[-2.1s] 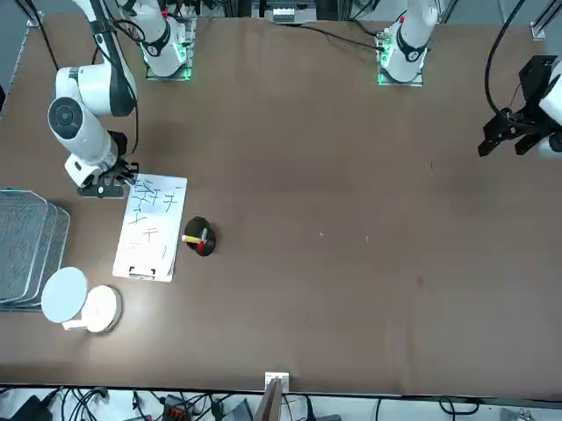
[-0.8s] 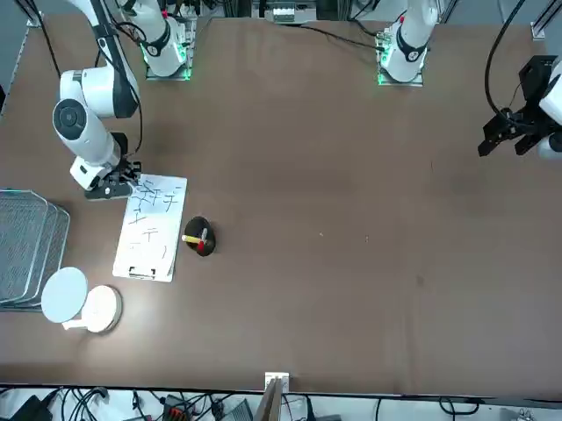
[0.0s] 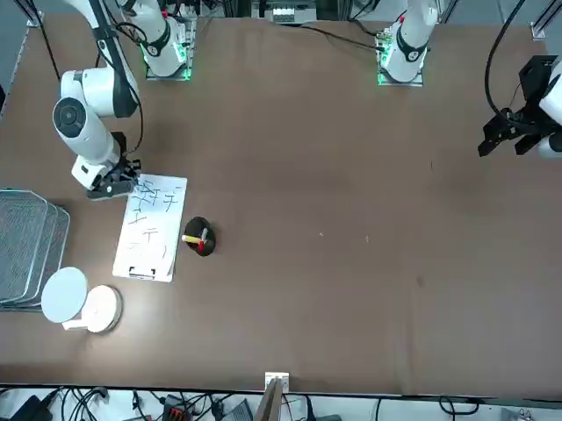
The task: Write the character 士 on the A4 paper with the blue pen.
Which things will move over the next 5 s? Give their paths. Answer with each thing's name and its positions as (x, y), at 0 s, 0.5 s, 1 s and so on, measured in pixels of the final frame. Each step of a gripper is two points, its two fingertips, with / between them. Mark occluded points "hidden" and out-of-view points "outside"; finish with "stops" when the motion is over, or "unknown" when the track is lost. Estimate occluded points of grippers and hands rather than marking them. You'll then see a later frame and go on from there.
blue pen: (133, 179) (133, 179) (133, 178) (133, 178) (134, 179) (136, 178) (139, 177) (142, 175) (145, 175) (136, 174) (124, 178)
left gripper: (132, 181)/(137, 176) (131, 181)/(136, 176) (131, 180)/(136, 176) (131, 180)/(136, 176) (132, 180)/(138, 176) (135, 179)/(140, 175) (137, 178)/(143, 174) (140, 177)/(146, 172) (143, 176)/(149, 172) (134, 176)/(141, 172) (121, 179)/(129, 175)

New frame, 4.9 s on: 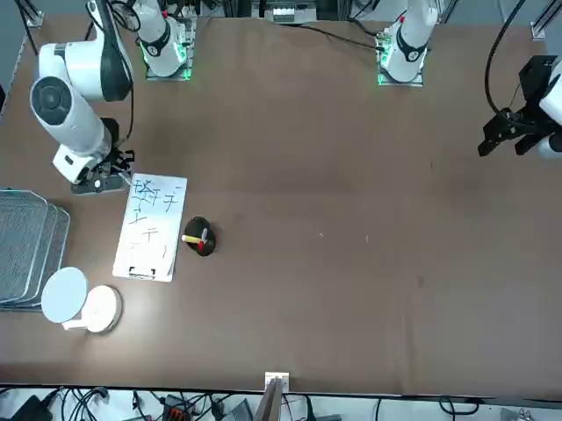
blue pen: (124, 175) (124, 185) (126, 195) (134, 201) (146, 210) (167, 225) (180, 232) (186, 234) (191, 236) stops
left gripper: (122, 177)/(129, 173) (119, 185)/(128, 181) (119, 194)/(130, 190) (128, 200)/(138, 197) (141, 209)/(150, 208) (162, 224)/(171, 222) (174, 231)/(183, 229) (181, 233)/(189, 231) (186, 235)/(194, 233) (189, 235)/(197, 233) (186, 234)/(198, 229)

